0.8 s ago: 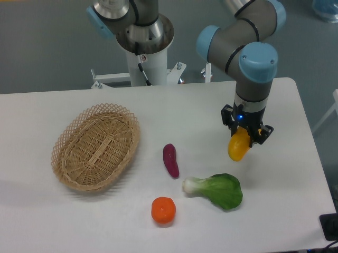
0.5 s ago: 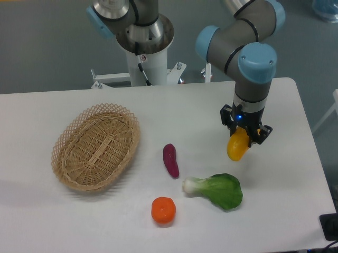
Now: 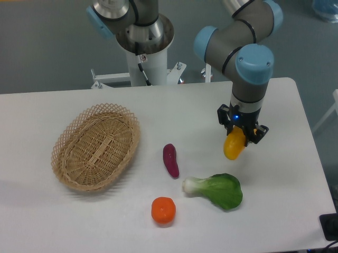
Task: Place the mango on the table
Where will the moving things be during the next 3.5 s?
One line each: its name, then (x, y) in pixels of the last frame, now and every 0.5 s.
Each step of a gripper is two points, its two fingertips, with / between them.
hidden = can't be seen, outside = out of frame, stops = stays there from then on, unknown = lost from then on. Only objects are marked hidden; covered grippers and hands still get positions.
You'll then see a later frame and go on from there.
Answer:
yellow mango: (236, 141) (224, 135) (219, 134) (208, 139) (199, 147) (198, 151) stops
gripper: (247, 144)/(232, 135) (235, 138)/(221, 129) (229, 137)/(216, 128) (220, 142)/(206, 133) (208, 149)/(192, 139) (195, 157)/(177, 143) (219, 158)/(194, 143) (249, 150)/(220, 138)

